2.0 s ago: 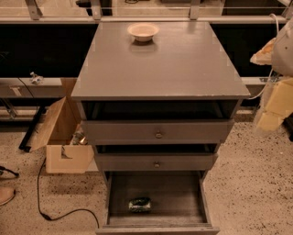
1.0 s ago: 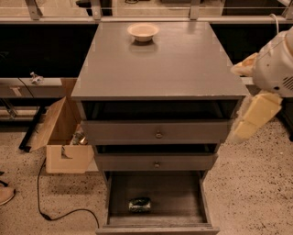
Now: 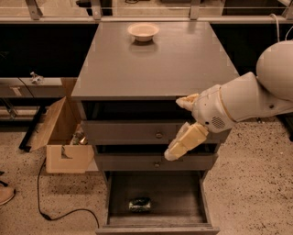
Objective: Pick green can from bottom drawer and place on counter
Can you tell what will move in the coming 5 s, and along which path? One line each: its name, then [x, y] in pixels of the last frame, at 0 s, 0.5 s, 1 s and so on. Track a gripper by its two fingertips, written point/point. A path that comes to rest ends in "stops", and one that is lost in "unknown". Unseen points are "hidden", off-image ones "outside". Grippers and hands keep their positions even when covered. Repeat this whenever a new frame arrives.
white gripper with yellow fingers: [176, 101]/[167, 158] [174, 112]/[165, 168] [175, 138]/[168, 193] [172, 159]/[165, 210] [163, 174]/[157, 218] [162, 177]/[156, 221] [161, 179]/[154, 221] [158, 181]/[151, 218] [154, 180]/[148, 216] [150, 182]/[144, 213] [147, 187]/[142, 212]

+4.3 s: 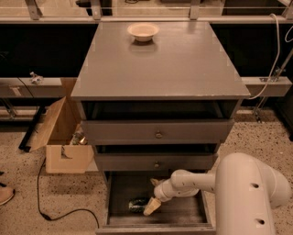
green can: [140, 205] [139, 204] [139, 204] [139, 204] [139, 204] [143, 203] [153, 200] [163, 196] [173, 191] [193, 169] [205, 151]
white gripper with yellow fingers: [151, 180]/[145, 214] [148, 185]/[143, 213] [145, 191]/[141, 211] [142, 195]/[140, 211] [141, 194]/[140, 212] [144, 193]/[144, 212] [154, 189]/[155, 209] [164, 186]/[165, 206] [174, 180]/[174, 202] [195, 157]/[194, 182] [207, 139]/[204, 164]

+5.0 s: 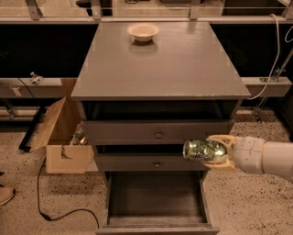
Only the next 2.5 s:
green can: [205, 151] [204, 120] [202, 90] [199, 68] [192, 64] [186, 60]
white gripper with yellow fingers: [207, 139]/[204, 164] [206, 109]/[203, 133] [206, 78]/[201, 102] [205, 55]/[198, 80] [203, 47]/[192, 73] [202, 39]/[186, 67]

